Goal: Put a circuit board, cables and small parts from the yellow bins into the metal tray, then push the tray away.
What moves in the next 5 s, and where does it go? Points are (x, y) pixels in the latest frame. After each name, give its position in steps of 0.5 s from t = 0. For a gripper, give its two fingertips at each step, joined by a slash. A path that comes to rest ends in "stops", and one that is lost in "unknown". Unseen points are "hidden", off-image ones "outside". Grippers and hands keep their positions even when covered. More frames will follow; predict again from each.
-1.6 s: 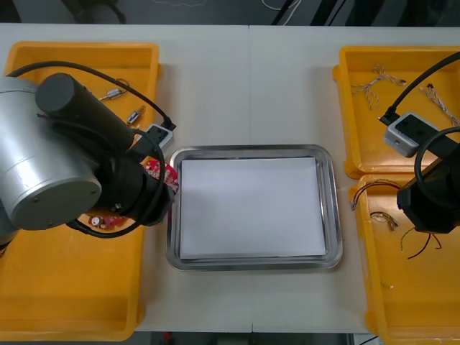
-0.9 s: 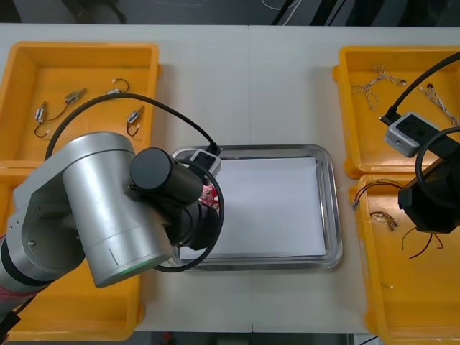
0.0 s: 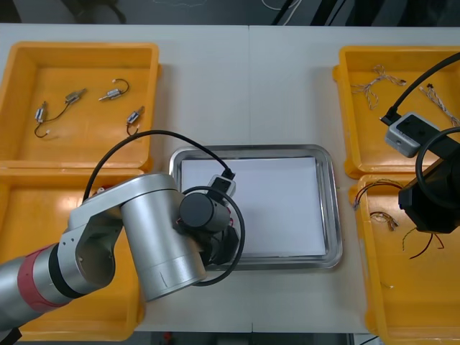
multicoloured wire harness: (400, 211) (400, 212) (399, 212) (399, 213) (398, 214) (374, 215) (337, 223) (312, 224) (289, 228) (286, 232) (283, 233)
left gripper: (207, 226)/(217, 233) (206, 228)/(216, 234) (206, 230)/(216, 235) (203, 229)/(220, 237) (199, 228)/(224, 238) (193, 216)/(221, 226) (165, 187)/(193, 204) (122, 154)/(146, 177) (78, 133)/(98, 157) (69, 129)/(87, 151) (67, 123)/(84, 143)
right gripper: (402, 193)/(406, 188) (402, 194)/(405, 189) (401, 195)/(405, 190) (401, 195)/(405, 190) (400, 196)/(404, 191) (375, 199)/(379, 193) (331, 210)/(333, 204) (304, 213)/(306, 208) (278, 217)/(280, 212) (277, 226)/(279, 221) (276, 229)/(277, 223)

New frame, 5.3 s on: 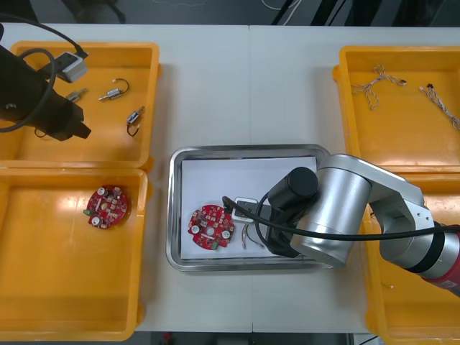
left gripper: (73, 118)/(88, 137) (82, 103)/(97, 121) (109, 103)/(124, 119) (122, 104)/(136, 120) (125, 105)/(138, 120) (126, 107)/(140, 121) (128, 109)/(141, 122) (129, 111)/(142, 122) (131, 111)/(140, 120) stops
right gripper: (274, 226)/(276, 218) (273, 229)/(277, 213) (287, 224)/(291, 203) (333, 183)/(344, 160) (387, 139)/(402, 119) outside outside outside outside (450, 103)/(459, 87) (440, 108)/(453, 93)

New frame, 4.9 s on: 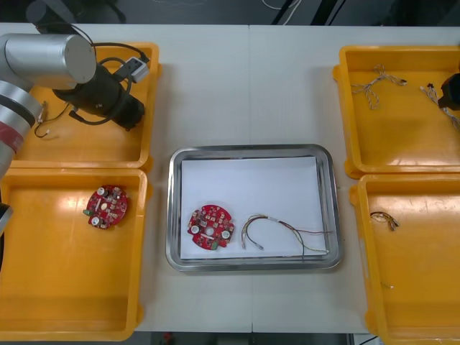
small silver motor with lead: (135, 116) (134, 114) (112, 103) (103, 99) (120, 109) (152, 124) (176, 147) (199, 171) (202, 181) (201, 186) (201, 186)
left gripper: (133, 111)/(139, 117) (132, 109)/(138, 115) (110, 98)/(116, 104) (101, 94)/(108, 100) (118, 104)/(125, 110) (149, 119)/(157, 126) (173, 143)/(180, 148) (196, 166)/(204, 171) (198, 176)/(207, 181) (196, 180)/(205, 185) (191, 169)/(208, 177)
right gripper: (439, 106)/(452, 91) (444, 116)/(456, 102) (438, 113)/(450, 99) (437, 115)/(448, 101) (436, 116)/(446, 103) (433, 115)/(443, 103) (434, 113)/(443, 101) (435, 110)/(443, 100) (433, 112)/(442, 102) (432, 115)/(441, 105) (435, 116)/(441, 109)

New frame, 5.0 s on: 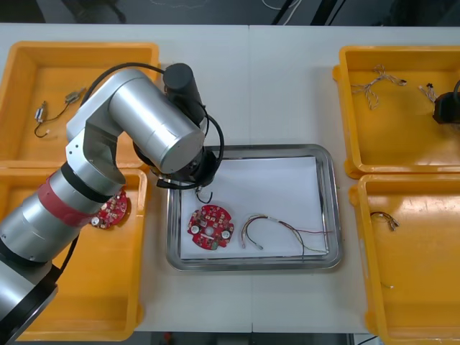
white twisted cable bundle: (441, 107) (441, 109) (435, 105) (429, 98) (437, 94) (451, 96) (436, 102) (412, 120) (347, 144) (297, 160) (283, 178)
left gripper: (191, 169)/(208, 177) (172, 145)/(191, 155) (138, 125)/(157, 137) (107, 108)/(125, 121) (62, 100)/(75, 115) (43, 112)/(55, 127) (39, 103)/(51, 116) (36, 97)/(47, 110) (37, 98)/(49, 111) (38, 107)/(51, 118) (40, 109)/(51, 120)
right gripper: (435, 116)/(441, 109) (436, 116)/(440, 111) (431, 111)/(436, 106) (426, 98)/(431, 93) (435, 95)/(439, 90) (451, 100)/(455, 95) (437, 106)/(441, 100) (414, 124)/(418, 119) (346, 147)/(349, 142) (297, 163)/(299, 157) (284, 182)/(285, 177)

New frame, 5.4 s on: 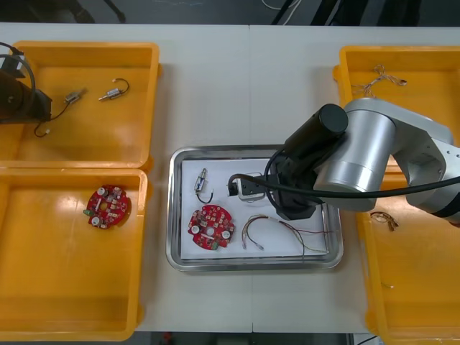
small silver motor with lead: (40, 118) (46, 117) (48, 116) (38, 114) (29, 101) (33, 91) (51, 76) (52, 77) (58, 74) (80, 83) (133, 99)
small silver motor with lead: (70, 101) (72, 99) (73, 99) (66, 103) (60, 104) (61, 104) (79, 109) stops
left gripper: (40, 109)/(50, 119) (44, 110)/(52, 117) (45, 111)/(53, 116) (34, 109)/(42, 114) (27, 96)/(34, 101) (30, 85)/(38, 91) (47, 70)/(55, 76) (49, 71)/(57, 77) (54, 68)/(62, 73) (77, 77)/(86, 82) (129, 93)/(138, 98)
right gripper: (273, 193)/(274, 188) (272, 191)/(273, 186) (272, 193)/(272, 183) (276, 194)/(277, 178) (293, 193)/(295, 171) (330, 187)/(333, 162) (408, 183)/(423, 158) outside outside outside outside

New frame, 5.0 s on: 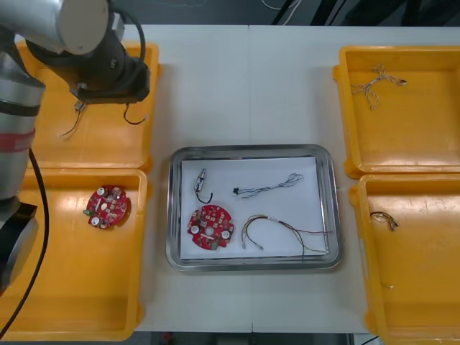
small silver motor with lead: (133, 99) (193, 130) (211, 173) (217, 182) (213, 184) stops
left gripper: (129, 93)/(138, 98) (190, 124)/(198, 129) (208, 167)/(216, 172) (213, 176)/(221, 180) (210, 179)/(218, 184) (204, 179)/(218, 185) (202, 177)/(219, 185) (191, 158)/(212, 169) (157, 131)/(178, 144) (109, 114)/(127, 129) (61, 127)/(76, 144)
right gripper: outside outside outside outside outside outside outside outside (450, 190)/(459, 167) (405, 193)/(427, 172) (333, 214)/(349, 185)

